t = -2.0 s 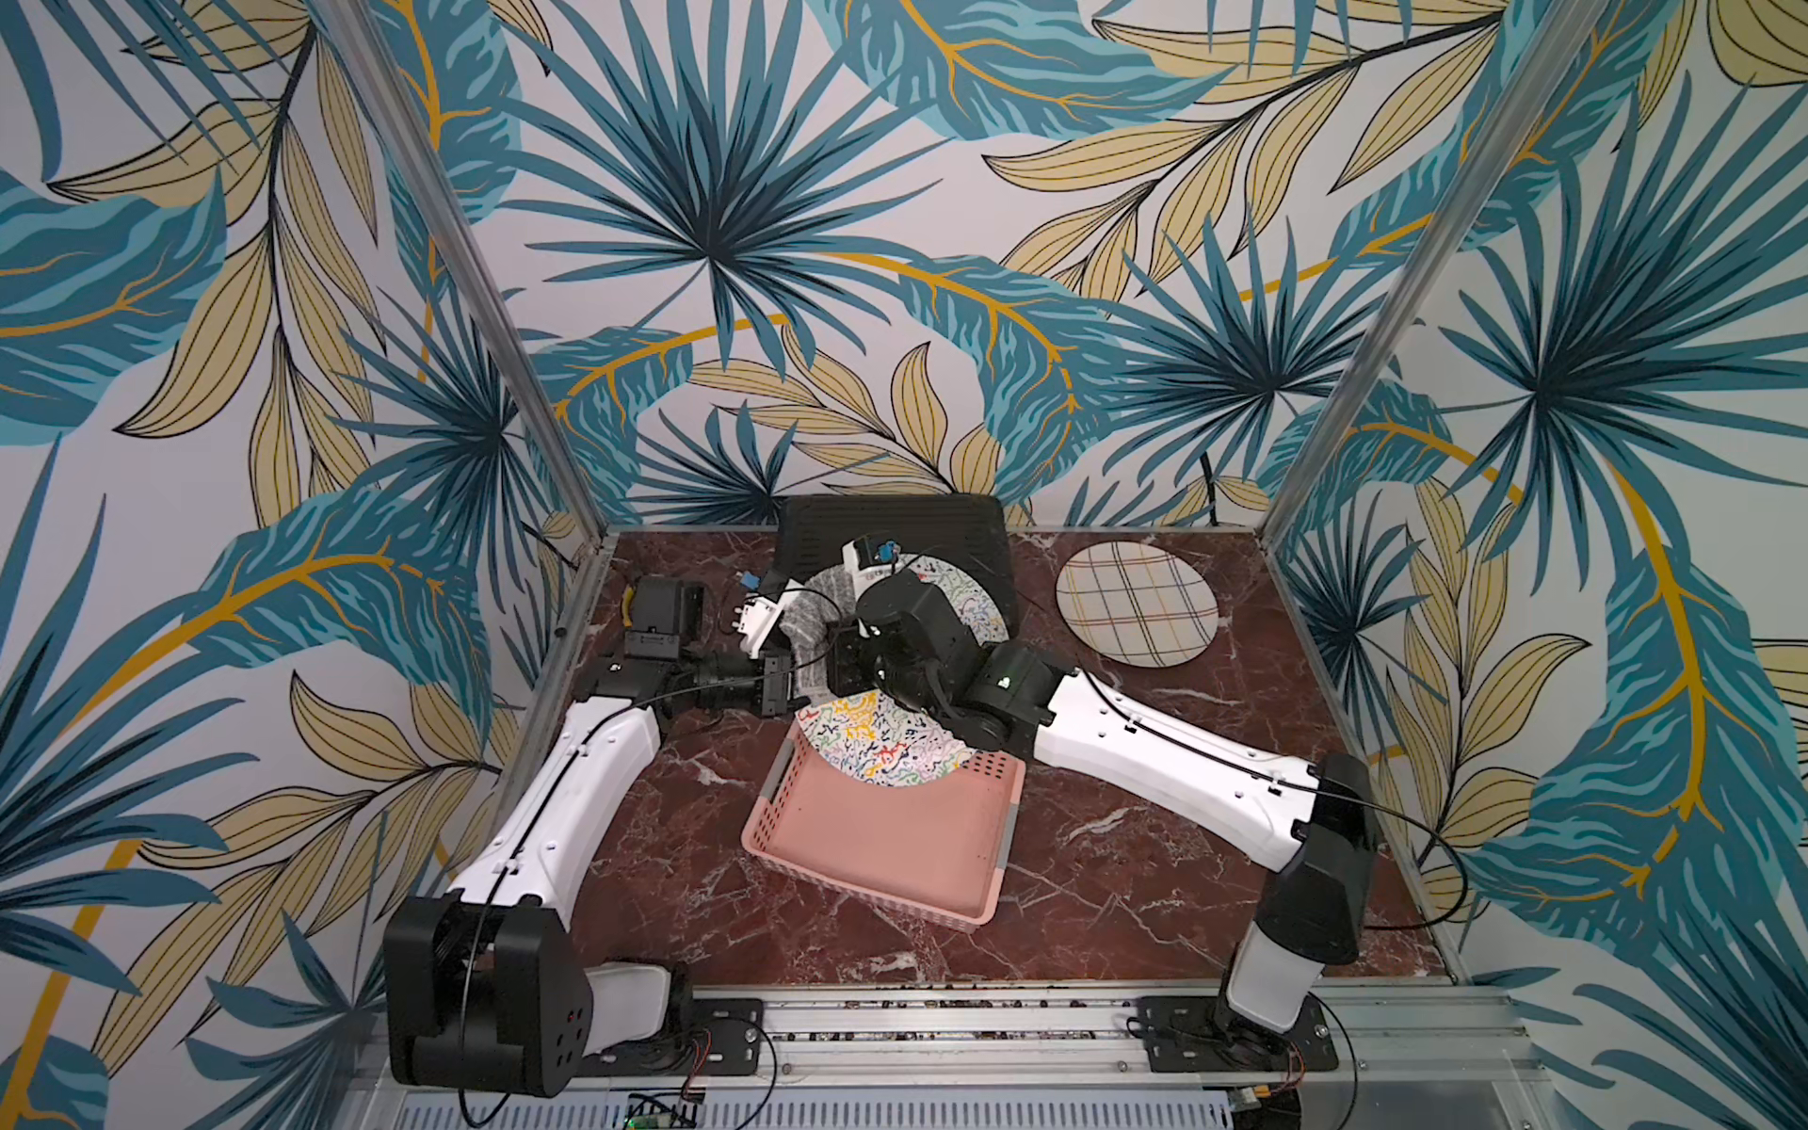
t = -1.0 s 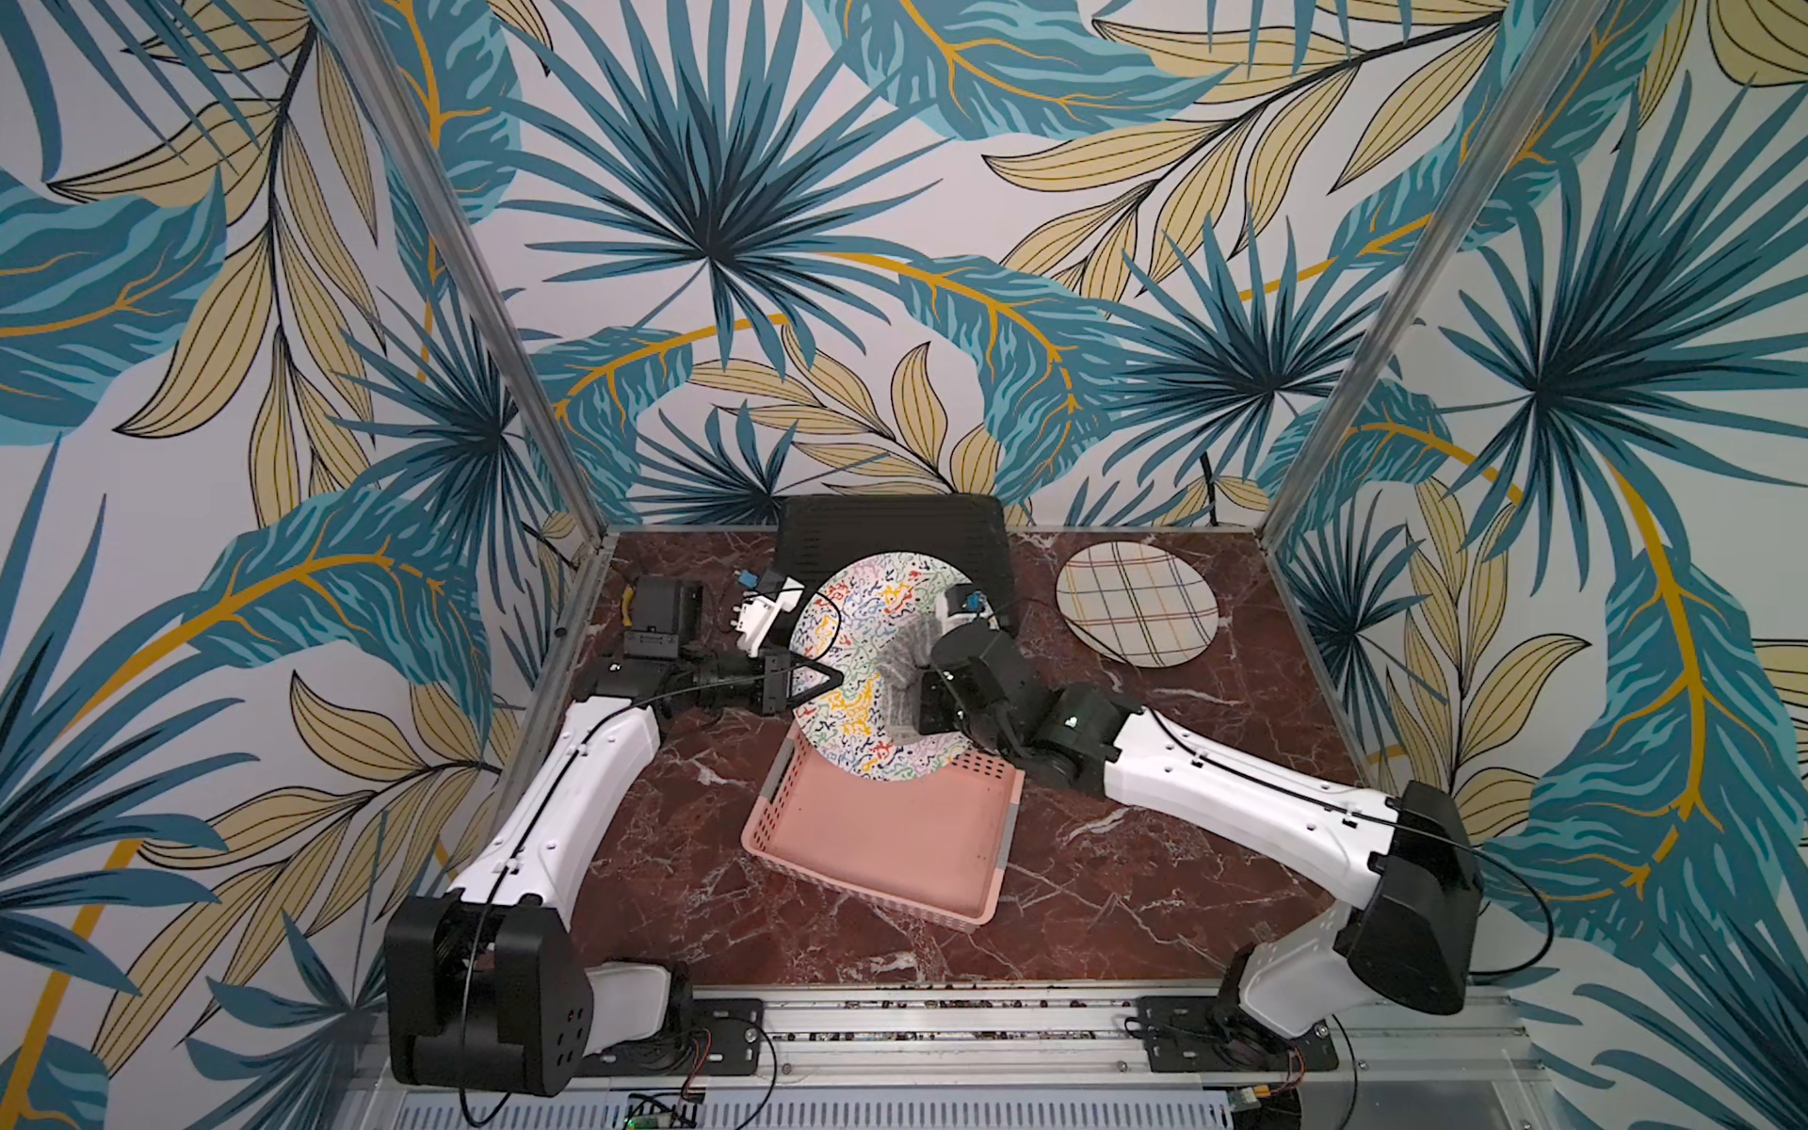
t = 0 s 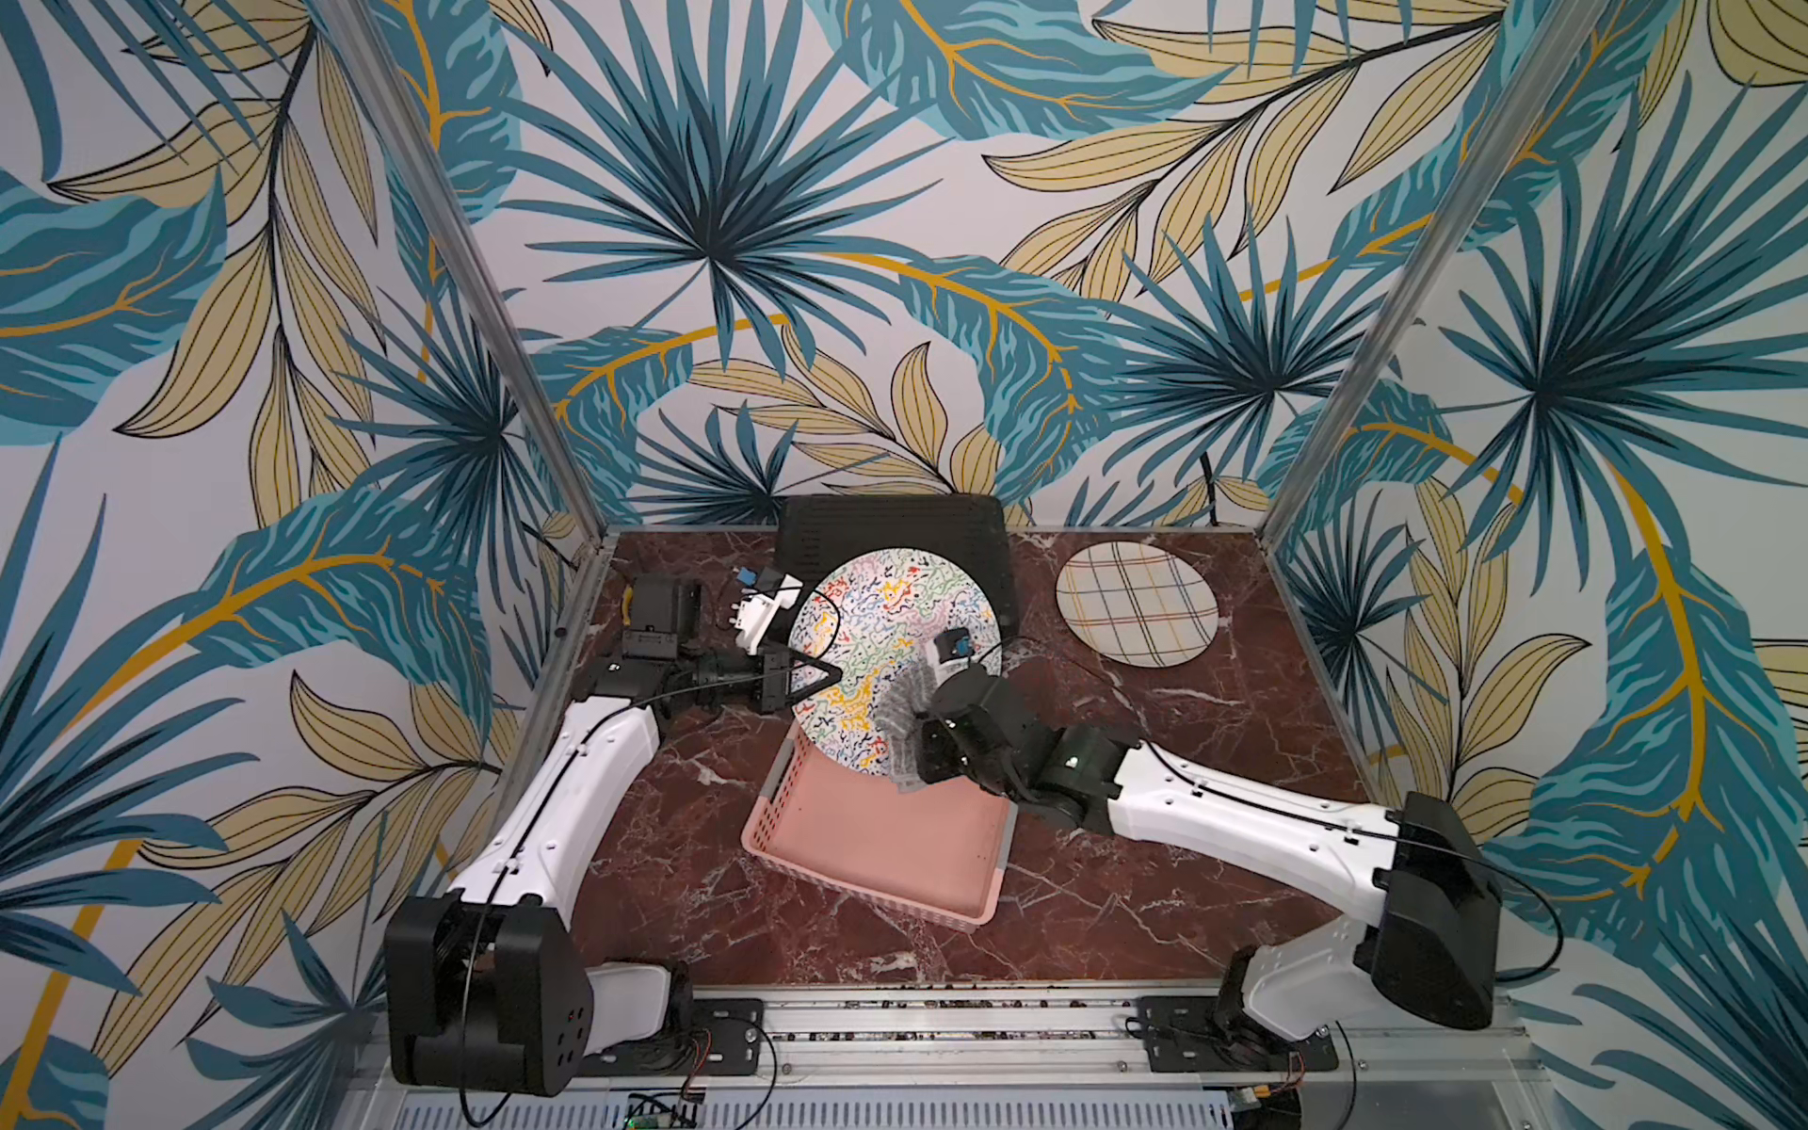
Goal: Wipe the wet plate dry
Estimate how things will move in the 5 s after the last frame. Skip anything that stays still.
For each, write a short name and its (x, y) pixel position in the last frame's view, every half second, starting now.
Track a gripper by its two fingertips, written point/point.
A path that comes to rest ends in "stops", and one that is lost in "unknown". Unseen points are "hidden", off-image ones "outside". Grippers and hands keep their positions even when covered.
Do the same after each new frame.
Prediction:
multicoloured patterned plate: (893, 661) (893, 656) (893, 655) (918, 697) (944, 754) (950, 754) (952, 756) (943, 744) (932, 722) (928, 693) (932, 660)
grey striped cloth: (910, 718) (820, 731) (969, 713) (1036, 584) (912, 576) (906, 615) (908, 637) (948, 629) (978, 623) hidden hidden
robot's left gripper: (840, 675)/(842, 676) (836, 669)/(838, 670) (837, 670)/(839, 671) (857, 702)/(859, 704) (885, 744)/(886, 747) (893, 732)/(894, 736) (894, 739)/(895, 742) (885, 725)/(887, 728) (869, 705)/(871, 708) (860, 680)/(862, 682) (861, 651)/(863, 653)
robot's right gripper: (919, 719)/(921, 719) (817, 721)/(819, 721) (978, 719)/(980, 719) (1057, 549)/(1059, 550) (895, 593)/(895, 593) (869, 663)/(870, 664) (889, 681)/(890, 681) (943, 657)/(944, 658) (972, 650)/(972, 651) (998, 642)/(999, 643) (1012, 656)/(1012, 657)

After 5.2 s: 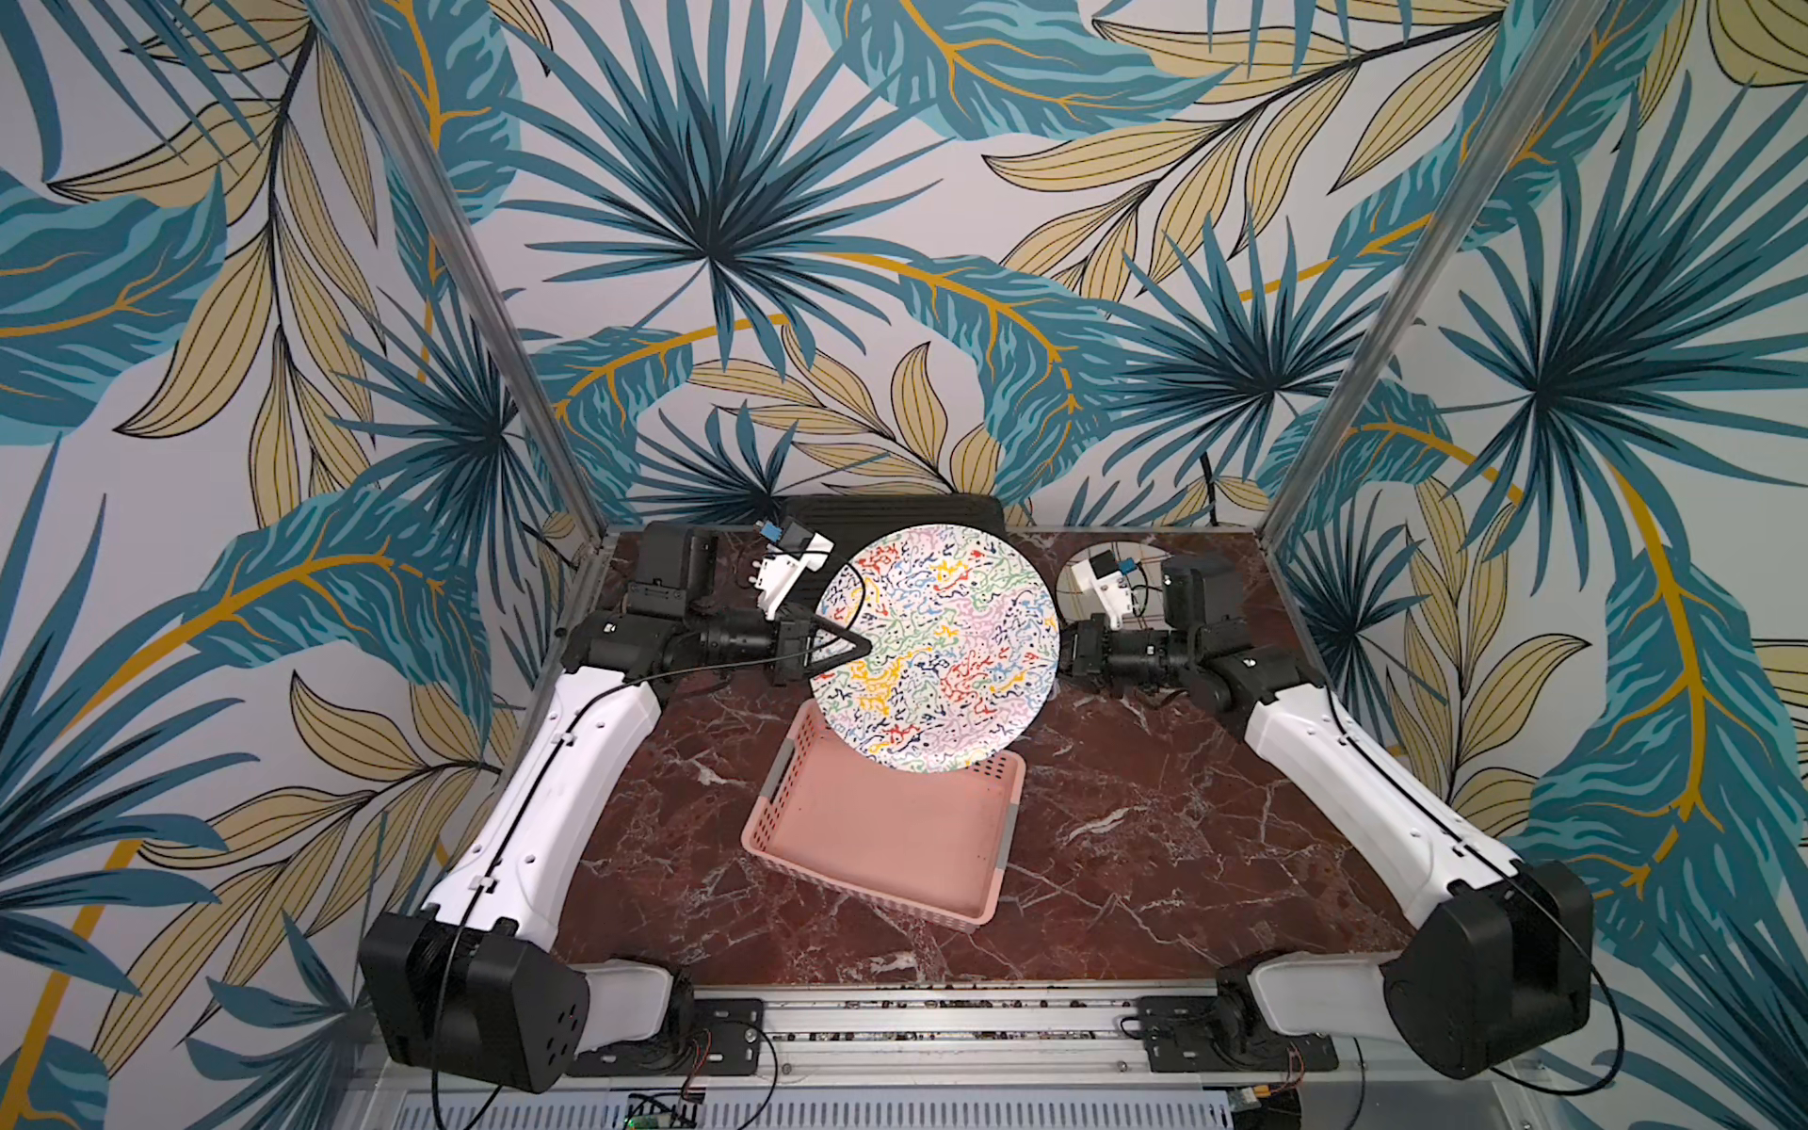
multicoloured patterned plate: (935, 647) (941, 634) (939, 621) (936, 611) (938, 607) (935, 604) (938, 603) (940, 609) (932, 621) stops
grey striped cloth: hidden (1040, 695) (1027, 709) (998, 733) (957, 750) (896, 738) (840, 713) (860, 685) (975, 647) (1105, 791) (1112, 865)
robot's right gripper: (1019, 655)/(1019, 656) (1026, 662)/(1026, 662) (1016, 696)/(1017, 695) (993, 709)/(995, 708) (966, 720)/(967, 719) (907, 721)/(909, 720) (846, 693)/(848, 692) (820, 672)/(822, 671) (969, 652)/(971, 651) (1111, 808)/(1113, 808) (1063, 808)/(1121, 823)

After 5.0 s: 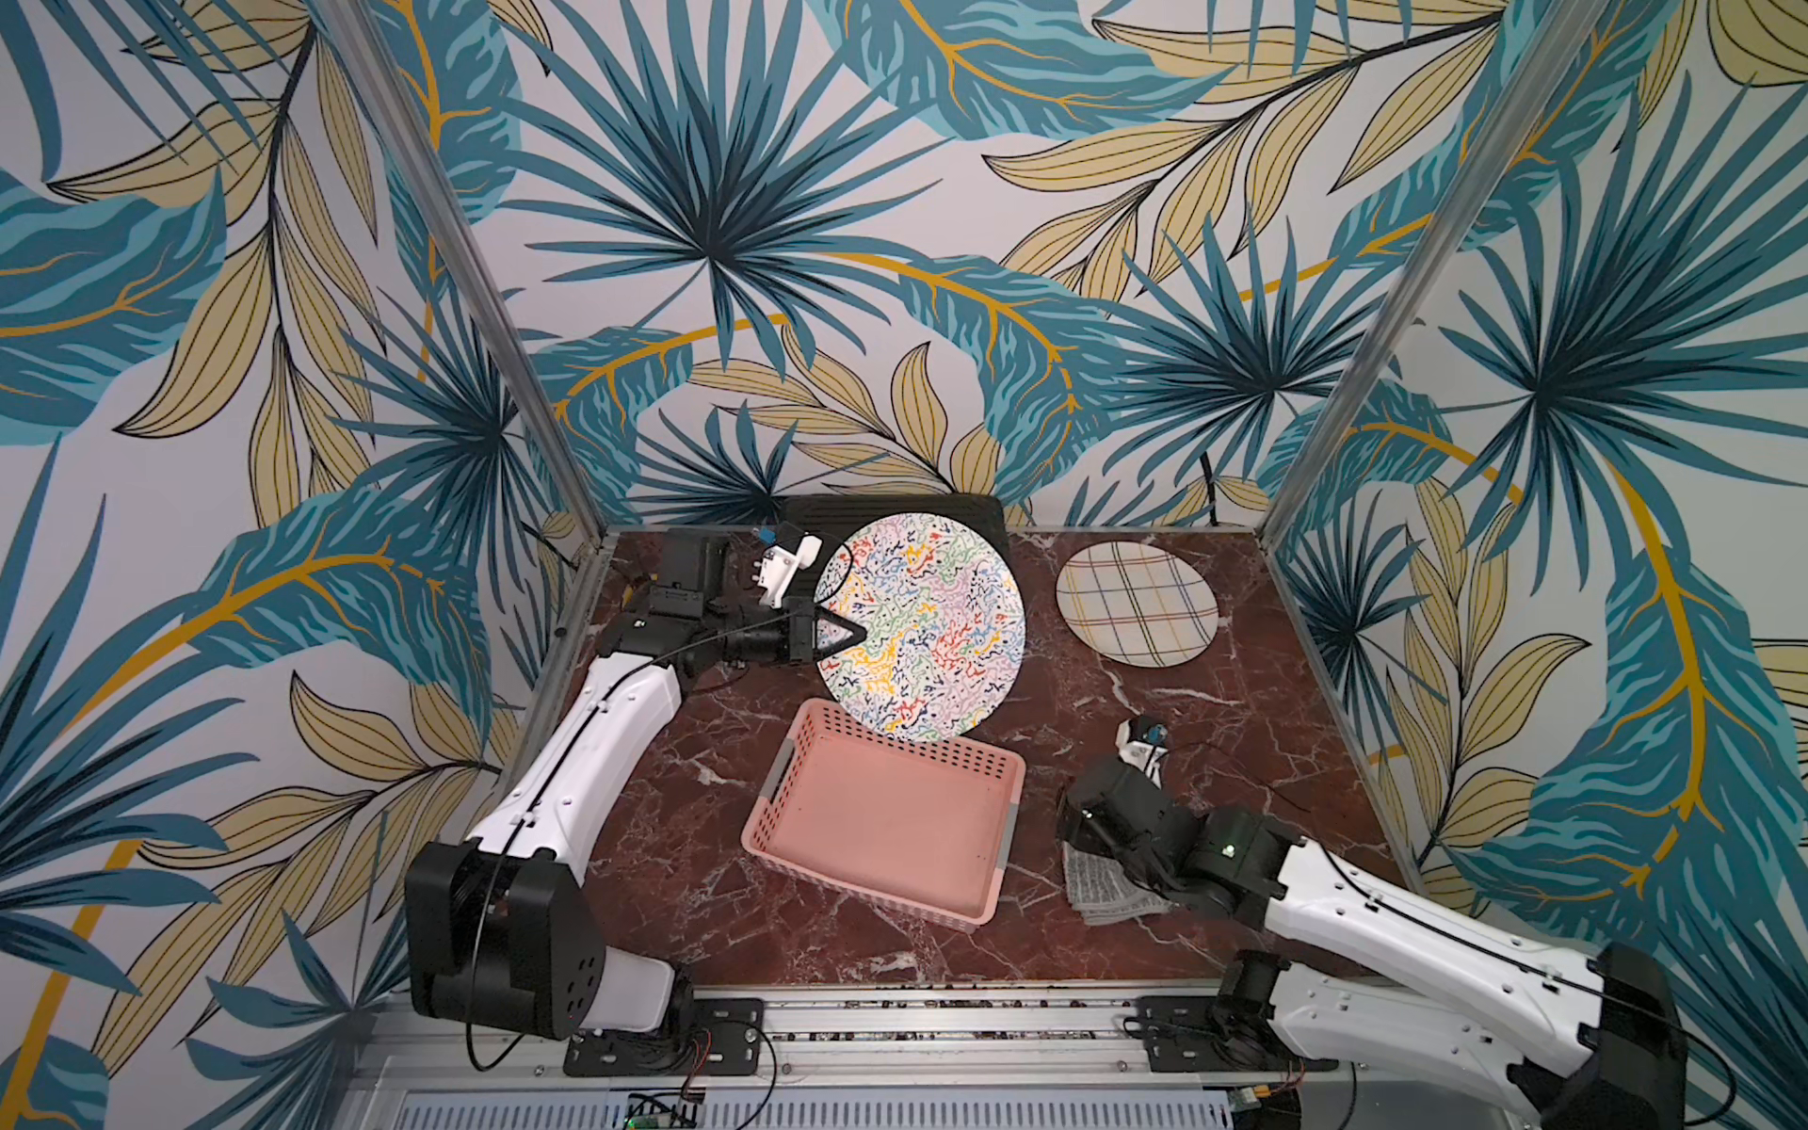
multicoloured patterned plate: (921, 627) (931, 646) (940, 663) (995, 621) (1100, 590) (1145, 590) (1139, 583) (1136, 595) (1137, 606) stops
robot's left gripper: (860, 635)/(862, 635) (864, 649)/(865, 649) (870, 664)/(871, 665) (864, 648)/(881, 653) (784, 620)/(828, 628) (780, 622)/(824, 630) (784, 626)/(826, 633) (784, 625)/(826, 632) (777, 623)/(823, 630) (717, 638)/(774, 654) (678, 722)/(734, 745)
robot's right gripper: (1060, 796)/(1120, 811) (1030, 718)/(1069, 722) (1026, 668)/(1040, 668) (1031, 637)/(1031, 637) (1187, 609)/(1188, 611) (1189, 623)/(1189, 624) (1178, 607)/(1178, 609) (1175, 610)/(1176, 615) (1171, 614)/(1179, 648) (1194, 618)/(1219, 665) (1146, 622)/(1186, 662)

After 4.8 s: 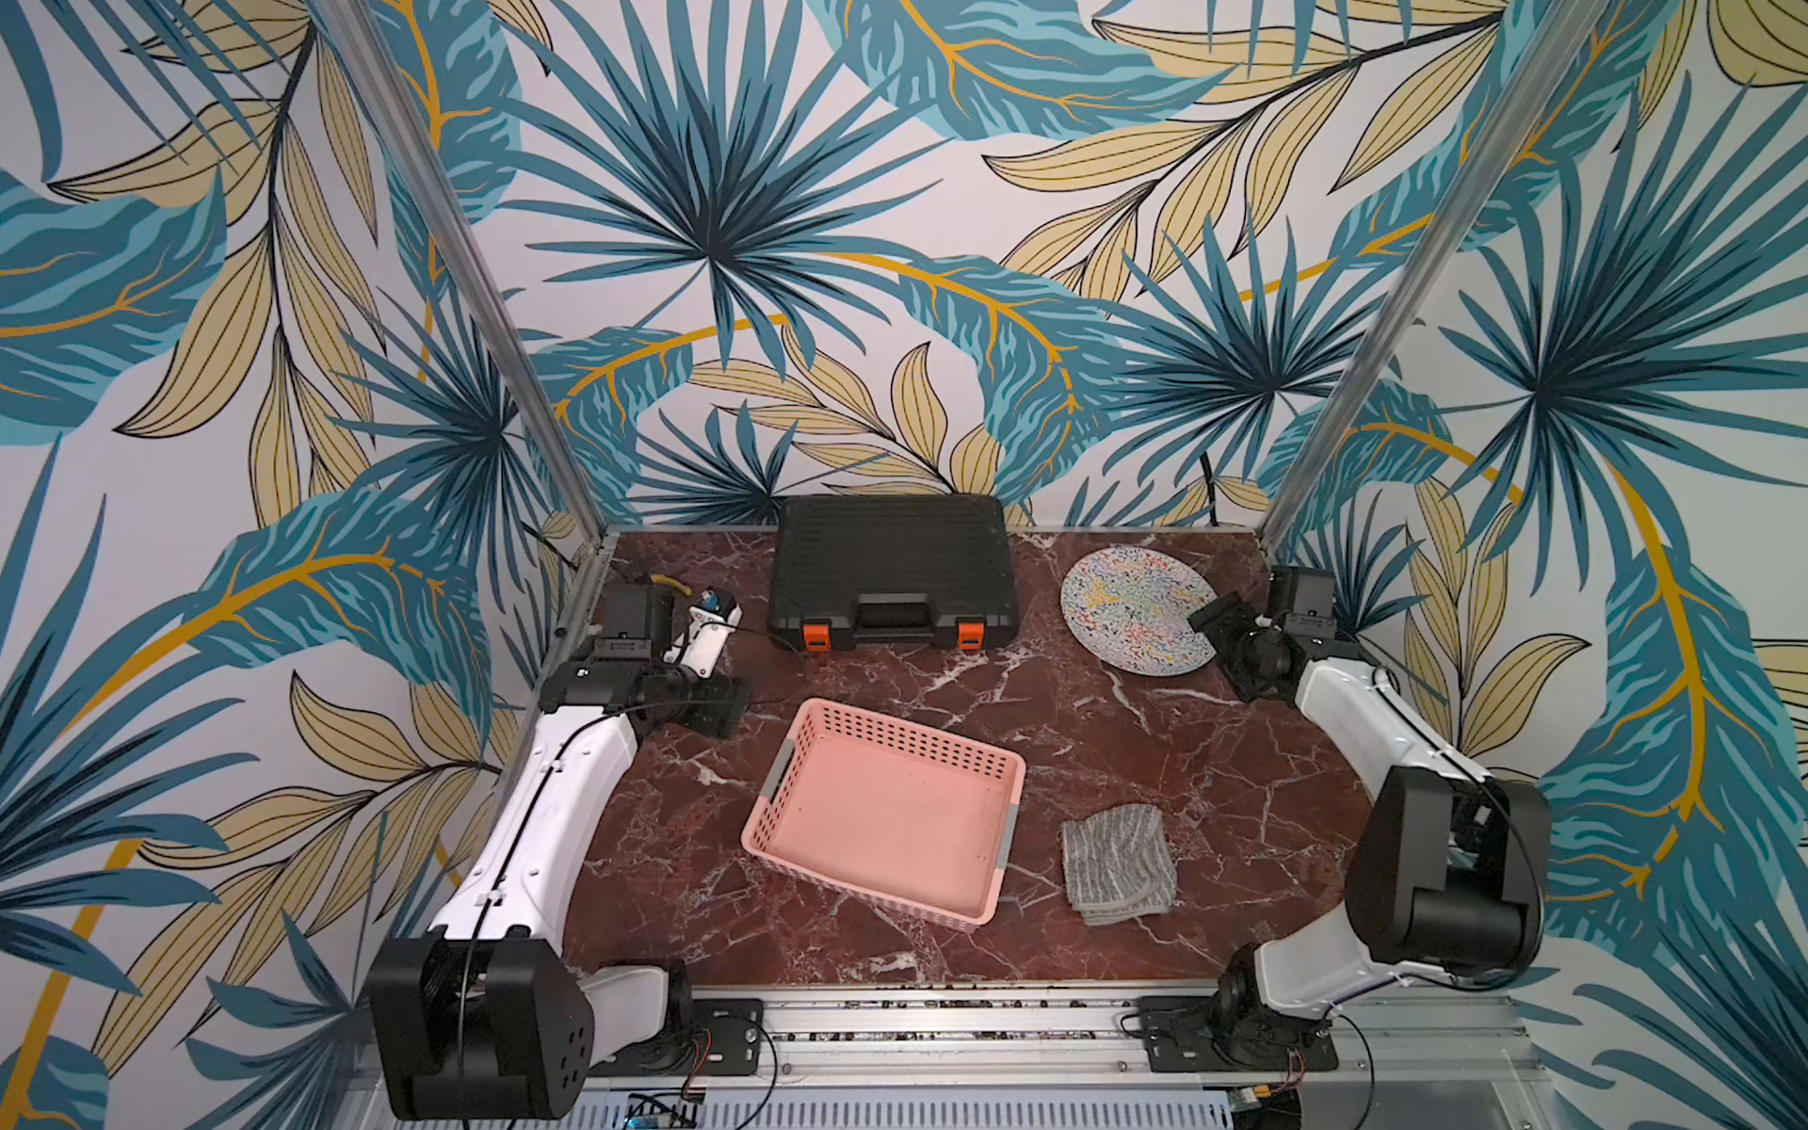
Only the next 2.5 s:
pink plastic basket: (884, 811) (884, 811) (920, 820) stops
robot's left gripper: (695, 684)/(750, 703) (696, 773)/(747, 804) (753, 784)/(797, 834) (732, 686)/(793, 718) (725, 690)/(788, 709) (701, 674)/(768, 683)
robot's right gripper: (1193, 615)/(1224, 662) (1141, 651)/(1183, 689) (1145, 654)/(1190, 691) (1162, 647)/(1221, 679) (1169, 668)/(1239, 686) (1147, 682)/(1214, 691)

